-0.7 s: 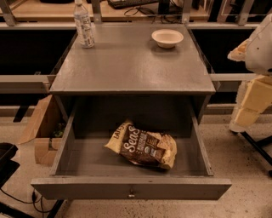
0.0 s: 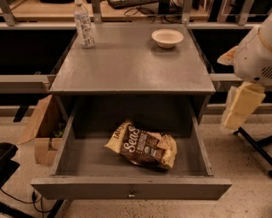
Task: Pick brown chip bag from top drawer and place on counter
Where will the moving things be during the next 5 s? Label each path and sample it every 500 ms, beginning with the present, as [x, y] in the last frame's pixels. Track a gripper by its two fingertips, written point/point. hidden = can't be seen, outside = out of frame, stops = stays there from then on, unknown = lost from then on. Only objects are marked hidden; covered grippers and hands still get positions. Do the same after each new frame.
brown chip bag: [144, 146] [144, 146] [144, 146] [144, 146] [144, 147] [142, 149] [140, 151] [138, 153] [147, 139] [160, 117] [169, 95]
robot gripper: [227, 129]/[218, 61] [195, 146]/[190, 83] [164, 162]/[162, 105] [144, 163]/[145, 113] [131, 166]/[134, 122] [130, 159]/[132, 131] [129, 156]/[131, 141] [132, 155]/[133, 147] [147, 138]/[148, 131] [162, 111]/[161, 104] [169, 84]/[168, 78]

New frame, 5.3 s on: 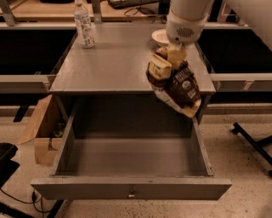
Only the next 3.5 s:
brown chip bag: [174, 82] [164, 49] [150, 22] [140, 24] [136, 24] [132, 40] [119, 64] [119, 64]
robot gripper: [174, 68]/[173, 62] [162, 34]/[161, 30] [149, 6]/[147, 2] [140, 8]/[139, 4] [137, 9]/[136, 4] [134, 14]/[134, 1] [130, 26]/[132, 0] [137, 23]/[139, 0]

